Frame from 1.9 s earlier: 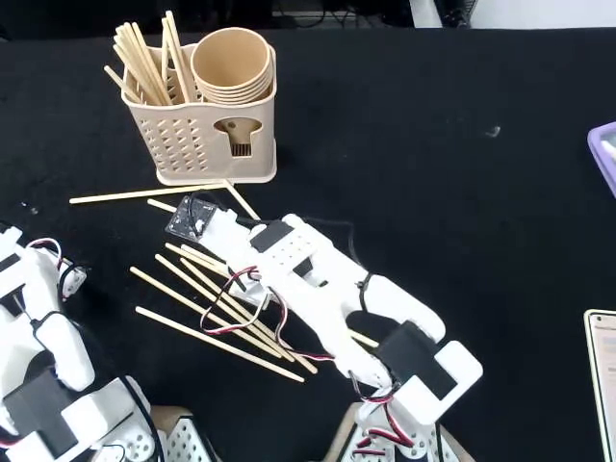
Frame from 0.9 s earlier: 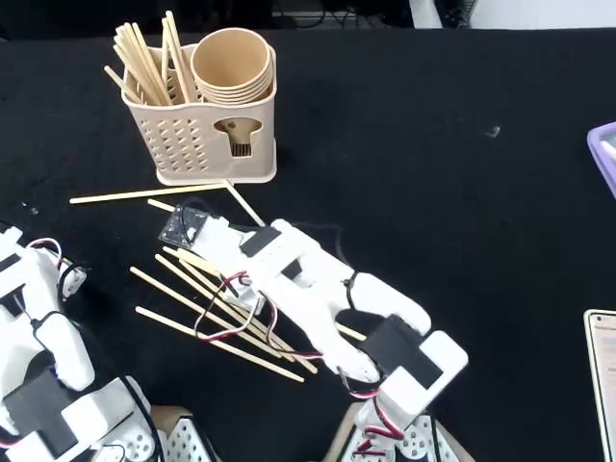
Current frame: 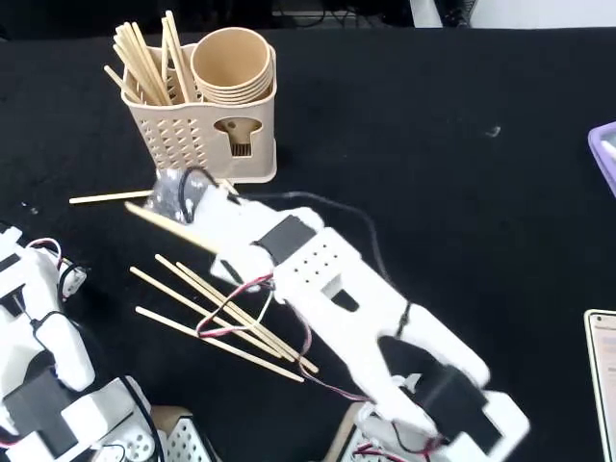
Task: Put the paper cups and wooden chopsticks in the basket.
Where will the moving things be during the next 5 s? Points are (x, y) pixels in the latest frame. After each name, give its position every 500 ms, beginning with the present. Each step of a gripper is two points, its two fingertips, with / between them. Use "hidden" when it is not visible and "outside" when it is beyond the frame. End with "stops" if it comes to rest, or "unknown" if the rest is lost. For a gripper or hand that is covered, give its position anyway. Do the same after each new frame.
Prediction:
wooden chopstick: (149, 193) (149, 193) (149, 193) (149, 193) (149, 193) (149, 193) (149, 193) (149, 193) (155, 182) stops
wooden chopstick: (223, 228) (223, 228) (223, 228) (223, 228) (223, 228) (223, 228) (223, 228) (223, 228) (227, 227) (191, 167) (153, 102)
wooden chopstick: (274, 238) hidden (274, 238) (274, 238) (274, 238) (274, 238) (274, 238) (274, 238) (264, 251) (230, 200) (194, 144)
wooden chopstick: (208, 246) (126, 94) (121, 28) (137, 39) (151, 65) (160, 83) stops
wooden chopstick: (223, 252) (143, 111) (133, 42) (147, 46) (161, 67) (170, 81) stops
right gripper: (221, 260)/(228, 249) (147, 125)/(157, 116) (116, 28)/(128, 22) (142, 28)/(161, 19) (184, 59)/(210, 44) (231, 126)/(263, 108) (253, 250)/(280, 229) (250, 253)/(274, 226) (252, 250)/(263, 240) (224, 204)/(235, 195) (195, 154)/(206, 146)

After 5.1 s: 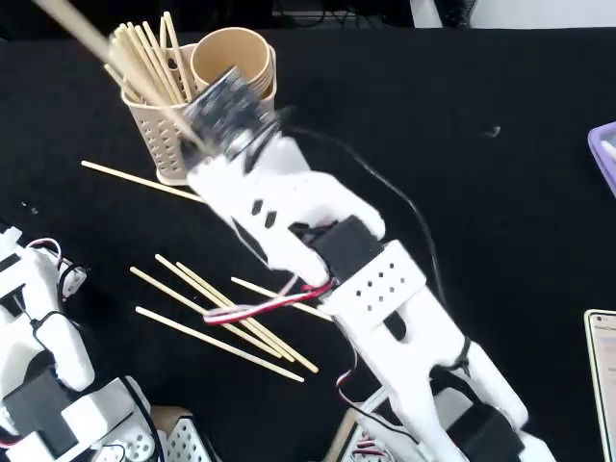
wooden chopstick: (155, 186) (155, 186) (155, 186) (155, 186) (155, 186) (155, 186) (156, 186) (158, 187) (170, 194) (185, 204) (185, 204)
wooden chopstick: (142, 85) (149, 68) (147, 63) (152, 69) (162, 82) stops
wooden chopstick: (185, 129) (174, 99) (169, 86) (175, 78) (189, 77) stops
left gripper: (56, 300)/(67, 293) (56, 300)/(67, 293) (56, 300)/(67, 293) (56, 300)/(67, 293) (51, 293)/(63, 286) (37, 251)/(49, 243) (37, 193)/(49, 186) (62, 170)/(74, 164) (68, 178)/(80, 175) (69, 194)/(81, 193) (108, 181)/(119, 177)
right gripper: (187, 141)/(198, 133) (165, 94)/(179, 87) (156, 74)/(172, 68) (166, 76)/(187, 67) (243, 146)/(267, 136) (334, 246)/(353, 241) (350, 289)/(366, 285) stops

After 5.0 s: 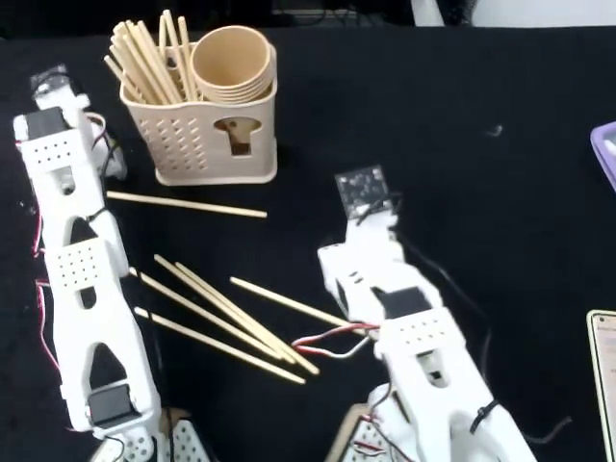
wooden chopstick: (185, 204) (185, 204) (184, 215) (186, 243) (187, 250) (187, 250) (187, 249) (186, 242) (184, 238) stops
wooden chopstick: (224, 308) (224, 308) (224, 308) (225, 309) (229, 315) (229, 315) (230, 317) (230, 329) (203, 336) (167, 299) (103, 196)
wooden chopstick: (247, 317) (247, 317) (247, 317) (247, 317) (247, 317) (247, 317) (246, 318) (235, 324) (206, 334) (169, 299) (106, 196)
wooden chopstick: (206, 313) (206, 313) (206, 313) (207, 313) (210, 316) (210, 316) (210, 320) (204, 336) (177, 341) (170, 339) (181, 331)
wooden chopstick: (219, 345) (219, 345) (219, 345) (219, 345) (219, 345) (219, 345) (218, 346) (208, 352) (196, 363) (192, 367) (192, 367)
left gripper: (108, 181)/(119, 177) (110, 192)/(121, 190) (109, 213)/(121, 211) (113, 255)/(126, 254) (119, 266)/(137, 265) (180, 292)/(220, 295) (181, 303)/(227, 295) (197, 293)/(217, 289) (190, 294)/(203, 292) (156, 267)/(169, 264) (85, 182)/(97, 177)

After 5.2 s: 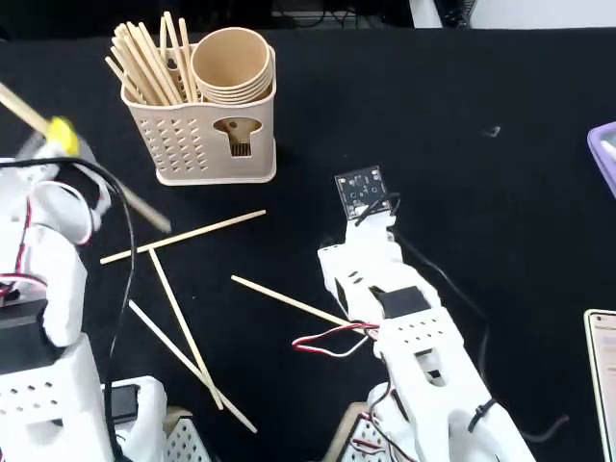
wooden chopstick: (77, 154) (87, 81) (105, 30) (144, 65) (158, 81) stops
wooden chopstick: (80, 153) (90, 81) (107, 30) (148, 64) (163, 80) stops
wooden chopstick: (186, 328) (186, 328) (186, 328) (186, 328) (186, 328) (182, 330) (177, 332) (176, 330) (174, 324) (145, 305) (90, 219)
wooden chopstick: (192, 367) (192, 367) (192, 367) (192, 367) (192, 367) (190, 369) (187, 372) (188, 370) (189, 364) (166, 345) (117, 255)
left gripper: (56, 142)/(67, 137) (62, 67)/(74, 61) (76, 7)/(90, 1) (105, 37)/(131, 27) (117, 171)/(154, 161) (127, 274)/(167, 262) (137, 316)/(179, 298) (147, 338)/(184, 316) (151, 327)/(174, 310) (131, 298)/(143, 290) (74, 212)/(86, 204)

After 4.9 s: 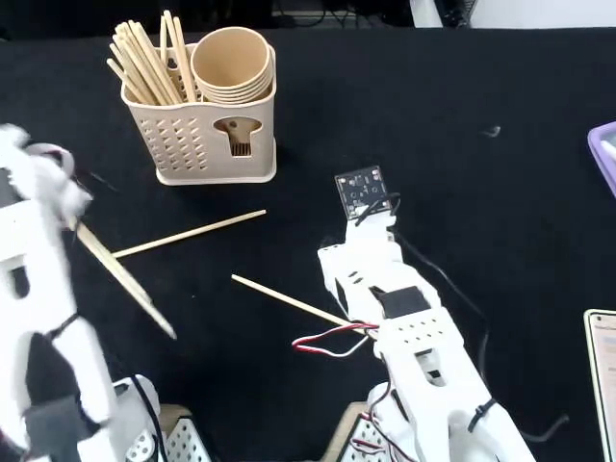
wooden chopstick: (85, 233) (109, 164) (133, 95) (156, 49) (173, 83) stops
wooden chopstick: (114, 269) (131, 197) (149, 124) (169, 73) (192, 104) stops
left gripper: (69, 227)/(81, 219) (92, 149)/(105, 142) (115, 72)/(129, 64) (125, 14)/(143, 5) (96, 50)/(127, 38) (115, 135)/(146, 132) (133, 220)/(166, 226) (138, 252)/(169, 262) (133, 248)/(162, 260) (129, 244)/(155, 258) (133, 249)/(151, 261)

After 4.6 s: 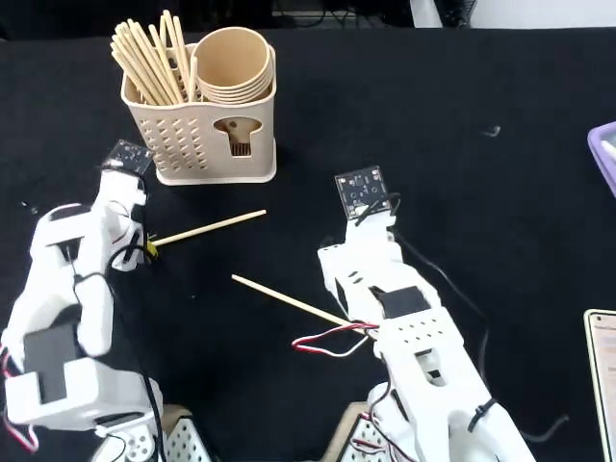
wooden chopstick: (183, 237) (186, 239) (180, 232) (137, 183) (94, 135) (72, 90) (136, 67) (172, 60) (162, 64) (169, 83) (169, 83)
wooden chopstick: (192, 104) (192, 104) (192, 104) (192, 104) (192, 104) (192, 104) (192, 104) (191, 109) (191, 117) stops
left gripper: (129, 243)/(155, 256) (134, 251)/(150, 262) (132, 251)/(141, 261) (102, 220)/(112, 228) (71, 190)/(84, 194) (61, 143)/(76, 143) (133, 66)/(146, 62) (165, 52)/(178, 48) (154, 56)/(175, 51) (104, 65)/(133, 60) (92, 160)/(114, 153)
right gripper: (350, 291)/(366, 287) (350, 291)/(366, 287) (350, 291)/(366, 287) (350, 291)/(366, 287) (350, 291)/(366, 287) (350, 291)/(366, 287) (350, 291)/(366, 287) (350, 291)/(366, 287) (350, 291)/(366, 287) (341, 306)/(362, 296) (321, 310)/(336, 300)

